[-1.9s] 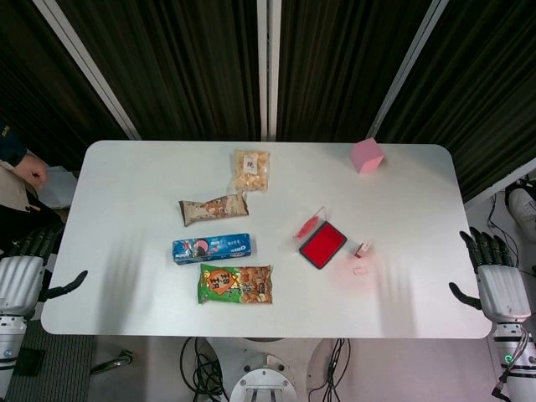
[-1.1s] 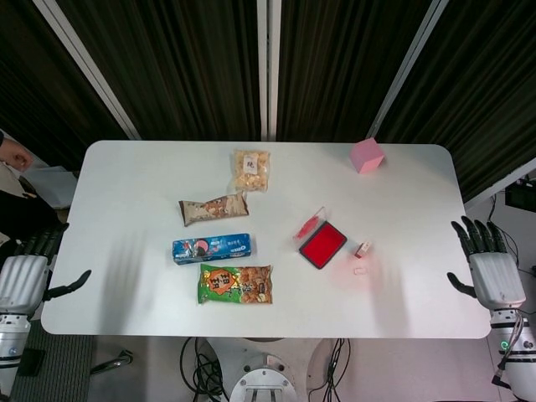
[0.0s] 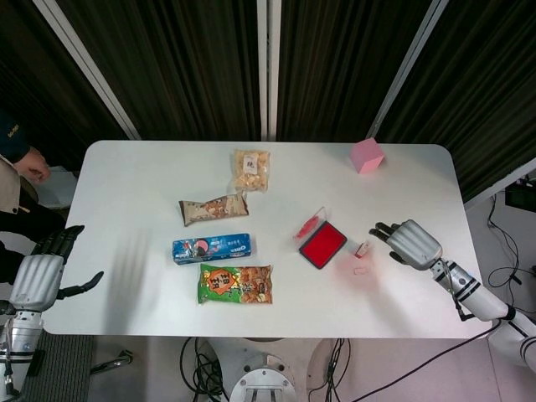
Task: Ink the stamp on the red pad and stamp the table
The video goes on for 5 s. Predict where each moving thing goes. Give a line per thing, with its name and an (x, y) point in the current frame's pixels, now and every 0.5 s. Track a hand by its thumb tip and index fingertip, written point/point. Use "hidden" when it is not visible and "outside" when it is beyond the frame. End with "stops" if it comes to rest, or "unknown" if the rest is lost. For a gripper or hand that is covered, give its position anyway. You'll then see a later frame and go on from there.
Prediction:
small white and red stamp: (363, 250) (363, 250) (363, 250) (363, 250) (363, 250) (362, 244) (352, 244) (333, 245) (332, 242) stops
left robot hand: (103, 272)/(84, 226) (100, 271)/(80, 225) (99, 271)/(79, 225) (97, 272)/(78, 226) (96, 272)/(77, 226) (95, 272)/(76, 226) (93, 272)/(72, 227) stops
right robot hand: (390, 254)/(369, 232) (371, 254)/(353, 236) (368, 254)/(353, 238) (366, 254)/(354, 240) (365, 253)/(356, 241) (366, 251)/(357, 240) (353, 250)/(347, 239) (334, 250)/(327, 238) (332, 246)/(324, 234) stops
human hand: (47, 175)/(40, 182) outside outside (50, 193)/(41, 192) (44, 178)/(34, 181) outside (12, 226)/(5, 232) (19, 224)/(12, 220) (9, 227)/(3, 224) (21, 224)/(13, 220) (38, 215)/(23, 219)

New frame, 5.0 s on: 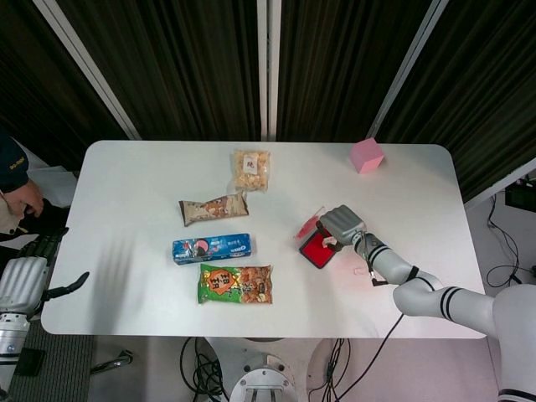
small white and red stamp: (330, 242) (336, 239) (365, 261) (369, 266) (366, 268) (366, 270) (362, 274) (361, 276) stops
left robot hand: (89, 272)/(68, 228) (90, 272)/(70, 228) (96, 274)/(78, 229) stops
right robot hand: (329, 245)/(323, 234) (335, 243)/(330, 230) (364, 265)/(361, 254) (368, 271)/(366, 260) (365, 273)/(362, 262) (364, 274)/(362, 264) (366, 275)/(357, 261) (366, 278)/(357, 265) (366, 280)/(356, 267) (365, 282)/(356, 269) (369, 280)/(360, 267)
human hand: (38, 215)/(23, 219) (42, 208)/(29, 212) (26, 215)/(11, 220) (25, 219)/(11, 223) (31, 217)/(18, 222) (23, 216)/(11, 222) (24, 216)/(11, 222) (28, 215)/(16, 220) (18, 219)/(5, 225) (11, 222)/(4, 229) outside

